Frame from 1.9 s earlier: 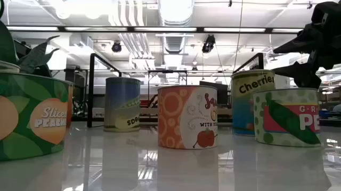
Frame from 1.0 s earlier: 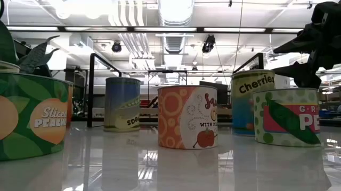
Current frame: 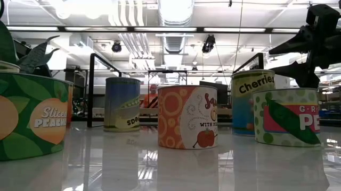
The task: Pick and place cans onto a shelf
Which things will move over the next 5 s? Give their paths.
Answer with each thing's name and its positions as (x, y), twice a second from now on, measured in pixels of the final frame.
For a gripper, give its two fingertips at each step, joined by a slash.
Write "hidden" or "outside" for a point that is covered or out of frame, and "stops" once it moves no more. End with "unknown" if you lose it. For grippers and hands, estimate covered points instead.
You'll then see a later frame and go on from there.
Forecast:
robot's right gripper: (270, 63)/(270, 77) (267, 62)/(268, 75) (265, 62)/(268, 74) (265, 62)/(268, 73) (265, 64)/(268, 74) (265, 64)/(269, 74) (265, 65)/(269, 74) (265, 65)/(269, 74) (265, 65)/(269, 75) (262, 46)/(264, 55) (261, 14)/(261, 25)

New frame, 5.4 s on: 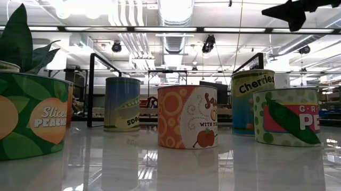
blue and yellow cherries can: (253, 103) (253, 103) (253, 103) (253, 103) (253, 103) (253, 103) (253, 103) (253, 103) (252, 103) (248, 101) (199, 63)
robot's right gripper: (257, 7)/(254, 18) outside/(239, 3) (259, 4)/(253, 16) (265, 42)/(262, 48) (263, 44)/(256, 50) (255, 46)/(251, 49) (239, 42)/(238, 41) (272, 65)/(263, 68) (265, 82)/(256, 85) (253, 81)/(248, 84) (196, 38)/(198, 47)

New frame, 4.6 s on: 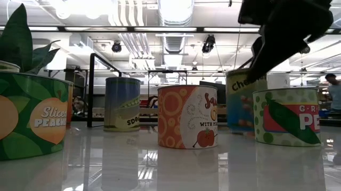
blue and yellow cherries can: (247, 100) (186, 54) (149, 69) (127, 81) (126, 87) (126, 89) (126, 89) (126, 89) (126, 89) hidden (126, 89)
blue and yellow peas can: (122, 105) (122, 105) (122, 105) (122, 105) (122, 105) (122, 105) (122, 105) (122, 105) (122, 105) (120, 105) (128, 64)
robot's right gripper: (250, 77)/(245, 80) (183, 38)/(186, 46) (139, 57)/(143, 61) (125, 72)/(130, 74) (127, 76)/(132, 79) (136, 44)/(141, 52) outside/(176, 16) (165, 52)/(172, 64) (139, 87)/(150, 90) (116, 91)/(129, 92) (131, 41)/(139, 50)

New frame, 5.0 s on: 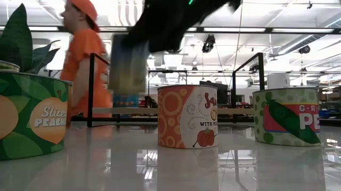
robot's right gripper: (131, 41)/(139, 50) outside outside outside outside outside outside outside outside outside outside

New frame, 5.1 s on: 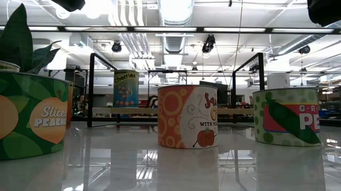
blue and yellow peas can: hidden hidden hidden (147, 57) (143, 76) (137, 90) (137, 92) (137, 92) (136, 92) (134, 92) (134, 92)
robot's left gripper: outside outside (145, 22)/(153, 20) (145, 50)/(152, 50) (137, 72)/(143, 74) (136, 81)/(142, 83) (139, 78)/(145, 80) (144, 70)/(145, 71) (136, 80)/(137, 81) (134, 79)/(135, 79) (136, 70)/(137, 70)
robot's right gripper: outside outside outside outside/(241, 2) outside/(240, 4) outside/(240, 2) outside/(241, 0) outside/(241, 2) stops

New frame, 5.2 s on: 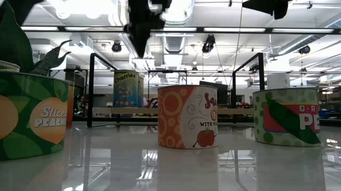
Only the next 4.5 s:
yellow and green corn can: hidden hidden hidden hidden hidden hidden (338, 48) (255, 22) (230, 43) (225, 77)
robot's left gripper: (142, 53)/(143, 53) outside outside outside outside outside outside outside outside outside
robot's right gripper: outside/(241, 3) outside outside outside outside outside outside outside/(262, 10) (227, 49)/(220, 55) (228, 71)/(221, 75)

